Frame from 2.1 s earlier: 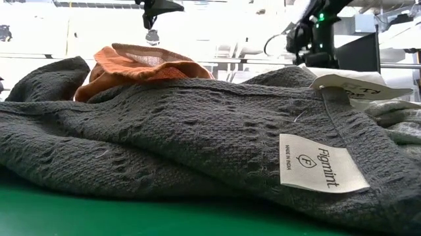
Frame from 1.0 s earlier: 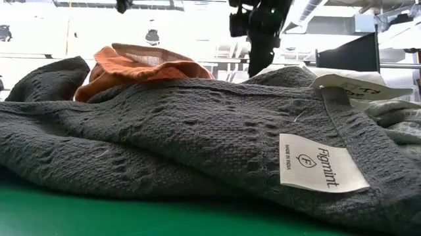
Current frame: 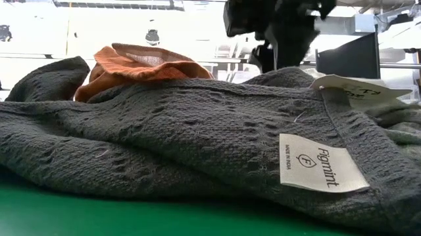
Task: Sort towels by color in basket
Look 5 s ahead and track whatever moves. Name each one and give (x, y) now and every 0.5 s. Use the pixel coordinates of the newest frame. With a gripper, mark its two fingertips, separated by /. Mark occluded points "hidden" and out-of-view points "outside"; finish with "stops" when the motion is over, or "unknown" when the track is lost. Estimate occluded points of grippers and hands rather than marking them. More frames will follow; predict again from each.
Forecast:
white towel: (339, 84) (312, 72) (194, 34) (204, 29) (184, 30) (171, 23) (150, 29) (129, 39) (123, 51) (117, 64) (112, 72)
robot's left gripper: outside outside outside outside outside outside (172, 6)/(172, 5) (144, 25)/(144, 25) (131, 58)/(131, 58) (135, 64)/(135, 64) (117, 82)/(117, 82)
robot's right gripper: (277, 93)/(268, 100) (258, 71)/(258, 71) outside outside outside outside outside outside outside outside outside

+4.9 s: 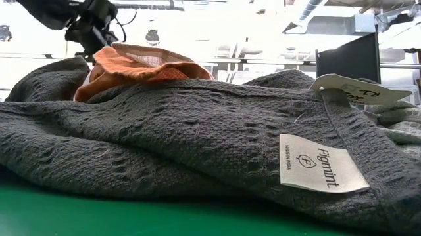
cream striped towel: (153, 66) (153, 66) (153, 66) (153, 66) (153, 66) (153, 66) (153, 66) (153, 66) (155, 67) (158, 68) (155, 57)
orange towel: (141, 77) (141, 77) (141, 77) (141, 77) (141, 77) (141, 77) (141, 77) (141, 77) (142, 79) (143, 80) (145, 88)
robot's left gripper: (119, 77)/(119, 77) (114, 100)/(114, 100) (111, 111)/(111, 111) (101, 106)/(112, 107) (97, 92)/(115, 92) (119, 89)/(133, 83) (159, 46)/(160, 27) (167, 102)/(171, 88) (155, 143)/(153, 139) (160, 121)/(160, 121) (164, 22)/(164, 22)
robot's right gripper: outside outside outside outside outside outside (232, 7)/(236, 19) outside/(243, 6) outside stops

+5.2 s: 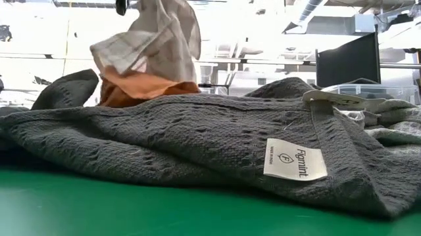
cream striped towel: (153, 49) (160, 49) (103, 40) (88, 40) (83, 41) (88, 48) (109, 62) (95, 64) (73, 64) (72, 71) (86, 83)
orange towel: (146, 93) (150, 101) stops
robot's left gripper: outside outside outside outside outside outside (111, 19)/(111, 19) (106, 41)/(107, 41) (67, 36)/(67, 36) (75, 25)/(75, 25) (119, 62)/(119, 62)

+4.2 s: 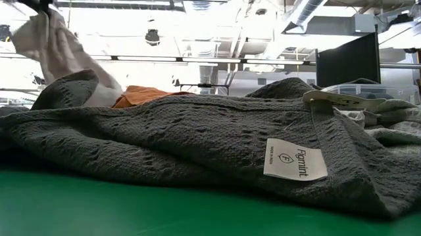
cream striped towel: (64, 64) (78, 76) (91, 88) (102, 98) (100, 101) (99, 102) (99, 100) (100, 96) stops
robot's left gripper: (50, 19)/(50, 19) (102, 41)/(102, 41) (122, 81)/(122, 81) (125, 89)/(125, 89) (109, 117)/(110, 117) (104, 138)/(106, 138) (104, 124)/(118, 116) (99, 88)/(113, 80) (91, 94)/(107, 88) (86, 78)/(103, 74) (128, 52)/(134, 40)
robot's right gripper: outside outside outside outside outside outside outside outside outside outside (243, 9)/(247, 21)

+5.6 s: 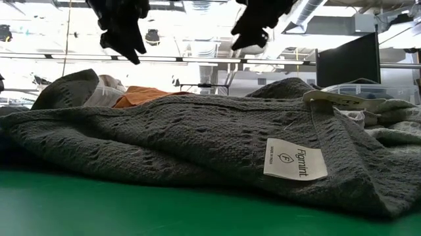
orange towel: (150, 101) (150, 101) (150, 103) (152, 71) (258, 38) (343, 38) (360, 58) (367, 75) (367, 77) (362, 82) (360, 85)
robot's left gripper: (139, 61)/(145, 51) (134, 25)/(142, 10) (129, 14)/outside (134, 7)/outside (136, 6)/outside outside (143, 1)/outside (143, 1)/outside (143, 0)/outside (143, 0)/outside outside
robot's right gripper: (231, 34)/(231, 49) (166, 33)/(174, 55) (122, 94)/(141, 109) (152, 47)/(152, 47) outside outside (335, 16)/(336, 16) (330, 73)/(330, 73) (330, 99)/(330, 99) (336, 132)/(336, 132) (335, 126)/(340, 129)

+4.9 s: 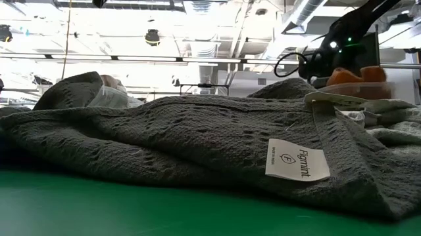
orange towel: (358, 87) (368, 80) (369, 82) (368, 85) (361, 93) (361, 95) (367, 92) stops
robot's right gripper: (334, 131)/(337, 133) (326, 93)/(337, 97) (346, 57)/(347, 65) (361, 95)/(361, 95) (330, 121)/(330, 121) (340, 128)/(341, 128) (325, 91)/(330, 93) (270, 57)/(274, 65) (250, 116)/(253, 118) (254, 142)/(254, 142) (271, 40)/(271, 41)

